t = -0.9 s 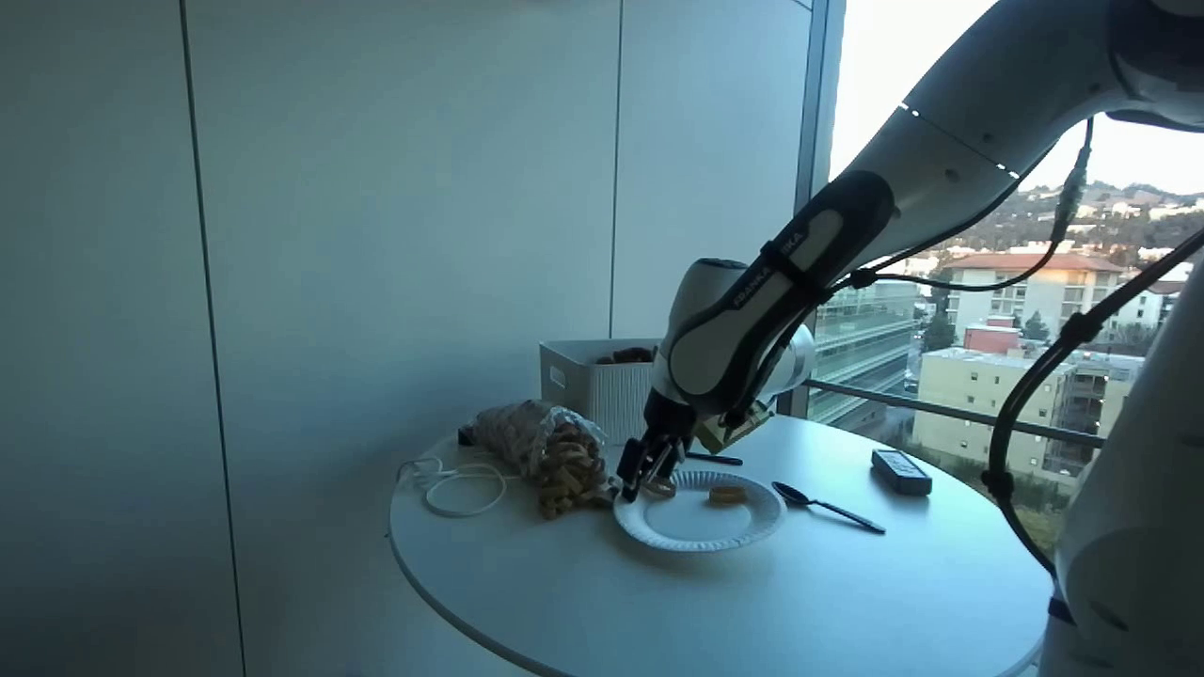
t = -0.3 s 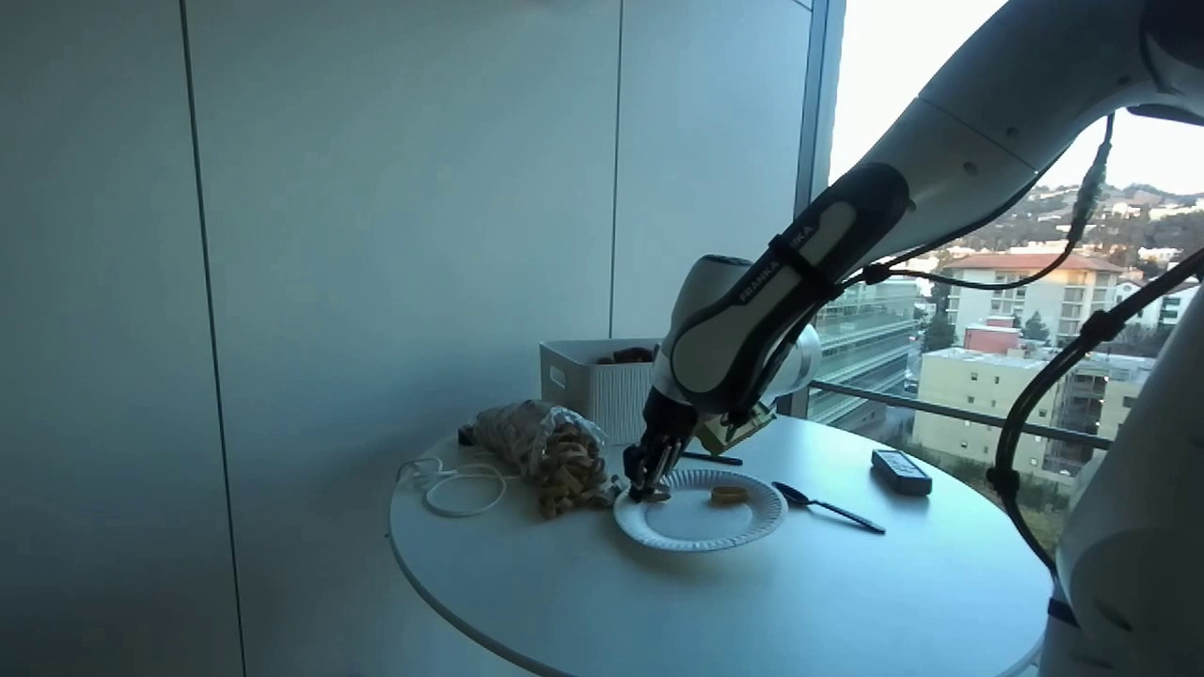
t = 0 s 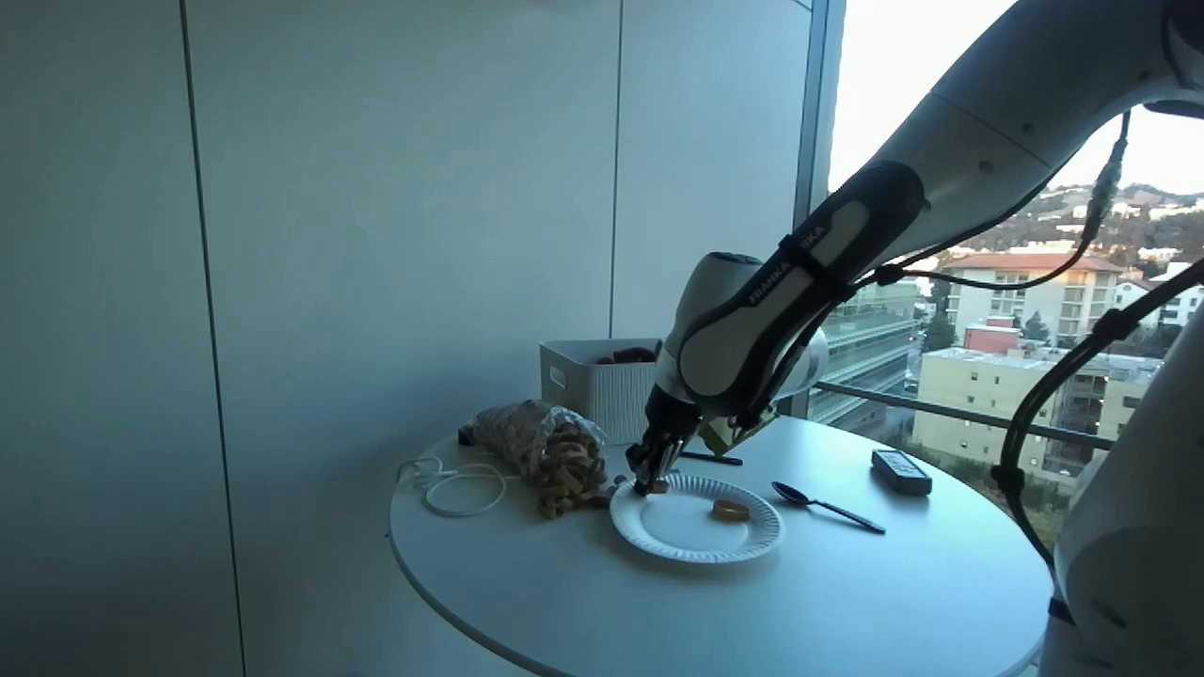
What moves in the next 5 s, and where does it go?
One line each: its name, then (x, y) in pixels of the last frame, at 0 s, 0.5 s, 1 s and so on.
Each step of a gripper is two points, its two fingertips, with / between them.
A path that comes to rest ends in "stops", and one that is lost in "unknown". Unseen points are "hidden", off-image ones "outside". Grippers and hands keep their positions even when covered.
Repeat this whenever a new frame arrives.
tan rubber band: (655, 485) (673, 463) (726, 470) (749, 486) (755, 489) (754, 497) (751, 510) (749, 518) (743, 518) (735, 500) (703, 482)
tan rubber band: (730, 510) (730, 512) (730, 512) (732, 512) (738, 516) (739, 517) (739, 517) (741, 517) (737, 516) (729, 500) (697, 482)
gripper: (642, 490)/(640, 491) (658, 463)/(655, 464) (713, 475)/(711, 477) (739, 491)/(736, 494) (749, 492)/(739, 506) (755, 482)/(742, 506) (759, 488)/(750, 513) (754, 503)/(747, 530) (739, 515)/(736, 527) (733, 513)/(733, 515) (700, 475)/(700, 478)

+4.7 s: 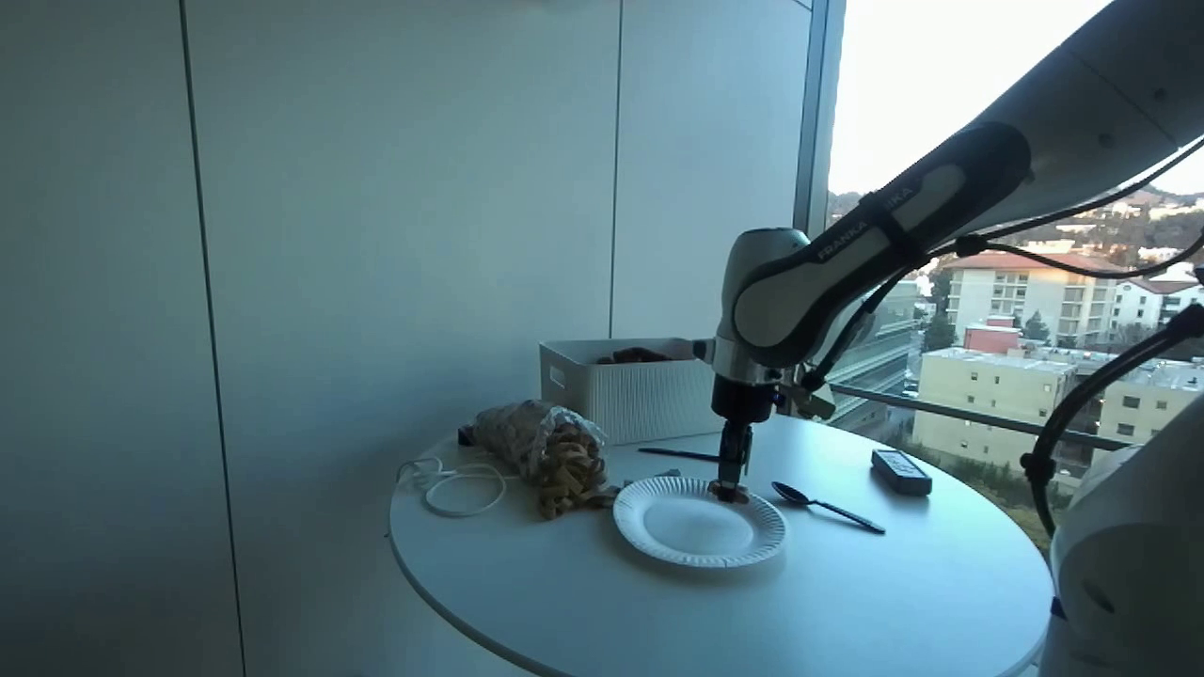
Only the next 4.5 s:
tan rubber band: (732, 493) (689, 477) (646, 462) (616, 451) (607, 452) (592, 457) (584, 461) (577, 471) (576, 478) (579, 481)
tan rubber band: (726, 493) (683, 477) (640, 462) (611, 451) (602, 452) (587, 457) (578, 461) (572, 474) (570, 483) (574, 487)
gripper: (726, 496)/(726, 499) (679, 475)/(679, 478) (599, 469)/(600, 473) (602, 439)/(602, 443) (581, 467)/(581, 471) (571, 451)/(572, 461) (571, 435)/(575, 475) (577, 441)/(582, 494) (581, 462)/(583, 515) (610, 433)/(605, 481)

